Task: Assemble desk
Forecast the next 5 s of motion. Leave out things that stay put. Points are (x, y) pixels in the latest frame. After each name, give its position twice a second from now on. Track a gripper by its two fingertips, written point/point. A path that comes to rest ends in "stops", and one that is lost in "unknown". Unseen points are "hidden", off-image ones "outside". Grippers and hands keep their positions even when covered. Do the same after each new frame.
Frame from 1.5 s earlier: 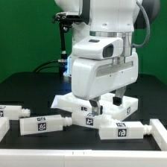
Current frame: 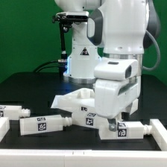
white desk leg: (124, 130) (125, 129) (126, 127) (120, 115) (119, 112) (122, 101) (128, 99) (129, 97) (143, 94) (151, 100) (153, 105)
gripper: (115, 129)/(124, 120) (125, 137)/(133, 127) (127, 132)/(130, 128) (121, 119)/(121, 114) (120, 120)/(121, 116) (122, 107)/(120, 103) (143, 97)/(135, 95) (138, 99)/(128, 97) (146, 94)/(135, 93) (163, 101)/(153, 100) (159, 104)/(149, 103)

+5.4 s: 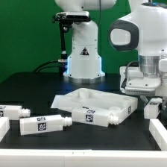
white desk leg: (44, 124) (44, 124) (44, 124) (44, 124) (44, 124) (44, 124) (44, 124) (44, 124) (44, 124) (42, 123) (39, 117)
gripper: (161, 110)/(151, 109) (166, 107)/(148, 105) (152, 95)/(128, 91) (148, 97)/(124, 92) (127, 100)/(111, 92) (98, 108)/(83, 96) (95, 109)/(81, 97) (66, 127)/(55, 111) (57, 132)/(45, 115) (46, 129)/(37, 116) (44, 125)/(39, 118)

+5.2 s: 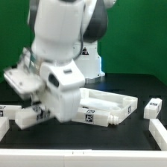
white desk leg: (38, 114) (26, 85) (25, 86) (24, 87) (27, 94) (30, 89) (33, 84) (41, 89) (43, 94) (39, 97) (38, 100)
gripper: (42, 116)/(36, 109) (32, 85)/(23, 80) (31, 83)/(22, 79) (29, 84)/(20, 81) (35, 91)/(25, 88) (35, 91)/(26, 88) (40, 82)/(31, 78) (46, 90)/(39, 85) (48, 94)/(41, 88) (45, 98)/(38, 93) (45, 99)/(36, 92)

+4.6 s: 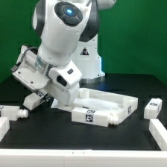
white desk leg: (38, 98) (38, 100) (39, 103) stops
gripper: (44, 98)/(37, 93) (47, 98)/(34, 87) (59, 89)/(42, 75) (59, 92)/(44, 77) (59, 99)/(58, 82) (57, 98)/(65, 81) (59, 98)/(76, 89) (61, 98)/(83, 92) (65, 107)/(84, 99) (68, 114)/(83, 105) (69, 117)/(83, 108)

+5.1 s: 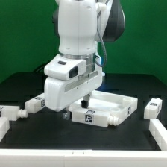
white desk leg: (93, 118) (91, 119) (88, 121) (88, 121) (88, 121) (88, 121) (88, 121) (75, 110) (70, 110) (65, 109) (60, 112)
white desk top: (98, 105) (97, 107) (96, 108) (97, 107) stops
gripper: (68, 118)/(83, 108) (67, 119)/(80, 109) (64, 121)/(78, 111) (73, 120)/(86, 110) (70, 121)/(83, 111) (76, 126)/(89, 115) (76, 126)/(86, 117) (66, 112)/(71, 107) (60, 105)/(67, 101) (51, 111)/(56, 105) (52, 114)/(51, 108)

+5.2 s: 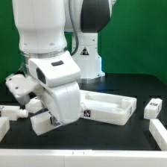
white desk leg: (56, 118) (50, 121) (34, 131) (35, 132) (37, 133) stops
gripper: (53, 121)/(49, 115) (51, 124)/(42, 119) (39, 130)/(26, 129) (45, 132)/(18, 127) (40, 110)/(22, 100) (36, 115)/(27, 101) (31, 113)/(36, 98) (29, 104)/(47, 92) (30, 98)/(55, 90) (46, 95)/(71, 95) (52, 94)/(75, 96)

